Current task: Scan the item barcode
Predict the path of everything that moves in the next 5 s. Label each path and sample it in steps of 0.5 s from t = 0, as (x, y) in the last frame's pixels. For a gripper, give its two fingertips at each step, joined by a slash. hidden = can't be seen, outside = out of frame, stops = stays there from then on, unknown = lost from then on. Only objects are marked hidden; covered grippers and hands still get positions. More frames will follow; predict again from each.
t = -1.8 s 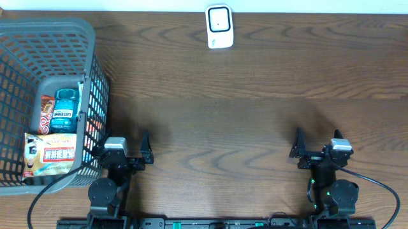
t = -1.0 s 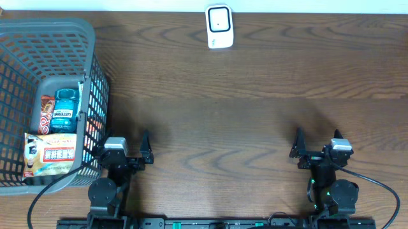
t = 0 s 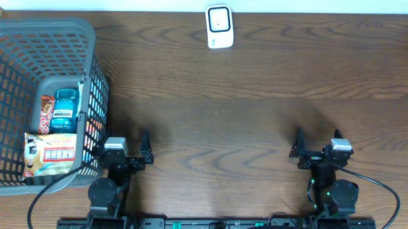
robot's left gripper: (118, 124)/(152, 127) (118, 124)/(152, 127) (118, 124)/(152, 127) (118, 124)/(152, 127) (118, 124)/(153, 127) (119, 123)/(154, 127) (129, 117)/(163, 128) (135, 87)/(170, 102) (117, 72)/(156, 77) (37, 50)/(77, 27) (2, 95)/(24, 60)

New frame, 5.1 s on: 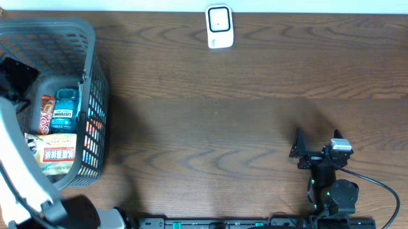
yellow snack bag: (52, 155) (52, 155) (52, 155) (51, 152) (47, 117) (80, 82) (164, 69) (209, 108) (216, 116) stops
robot's left gripper: (7, 100)/(27, 65) (42, 119)/(59, 91) (57, 140)/(72, 114) (71, 143)/(72, 142) (36, 107)/(36, 105) (39, 57)/(40, 55) (178, 64)/(180, 64) (224, 102)/(226, 102) (223, 98)/(246, 110) (111, 44)/(160, 40) (24, 112)/(42, 75)

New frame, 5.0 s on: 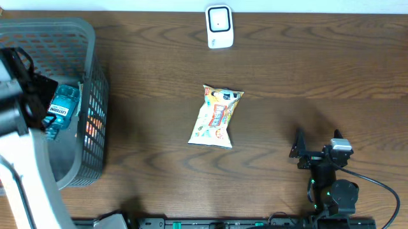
small orange packet: (92, 130) (92, 130) (92, 130) (92, 130) (84, 118) (61, 102) (99, 92) (183, 88) (238, 107) (245, 122) hidden
robot's left gripper: (24, 112)/(42, 75) (68, 124)/(85, 98) (80, 132)/(98, 109) (93, 125)/(102, 112) (80, 114)/(89, 101) (45, 97)/(54, 81) (85, 83)/(95, 70) (182, 70)/(196, 63) (242, 95)/(256, 93) (253, 110)/(267, 110) (255, 115)/(269, 116)

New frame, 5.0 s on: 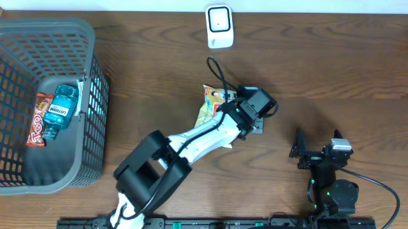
robot's left gripper: (255, 115)/(269, 116) (249, 111)/(276, 117) (236, 80)/(248, 82) (230, 114)/(231, 114) (239, 129)/(240, 129) (212, 83)/(235, 84) (76, 63)/(114, 44) (26, 107)/(44, 71) (66, 106)/(80, 78) (77, 111)/(90, 85) (85, 106)/(96, 81)

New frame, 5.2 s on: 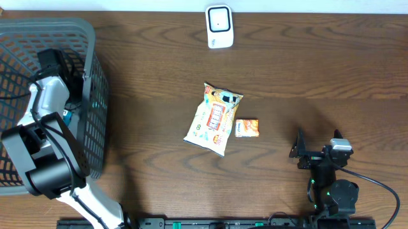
light teal wipes pack: (88, 98) (86, 95) (59, 79) (76, 75) (177, 73) (254, 83) (268, 106) stops
robot's left gripper: (90, 95)/(95, 82) (93, 93)/(93, 92) (53, 76)/(54, 74) (64, 74)/(66, 73) (182, 63)/(183, 63) (259, 74)/(260, 75) (269, 93)/(276, 94) (260, 77)/(279, 80) (154, 33)/(190, 37) (20, 56)/(67, 43) (5, 83)/(46, 75)

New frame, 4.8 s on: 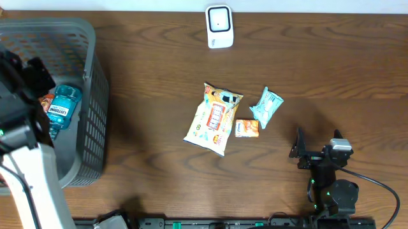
blue Listerine bottle: (62, 111) (62, 111) (64, 112) (67, 112) (69, 112) (71, 111) (72, 111) (74, 108) (75, 107) (70, 108) (50, 91)
robot's left gripper: outside/(31, 55) (34, 88)/(70, 88) (41, 98)/(73, 100) (55, 103)/(84, 101) (66, 104)/(93, 99) (66, 105)/(93, 98) (60, 109)/(88, 100) (72, 106)/(95, 99) (74, 105)/(93, 98) (69, 107)/(89, 100) (33, 81)/(58, 71)

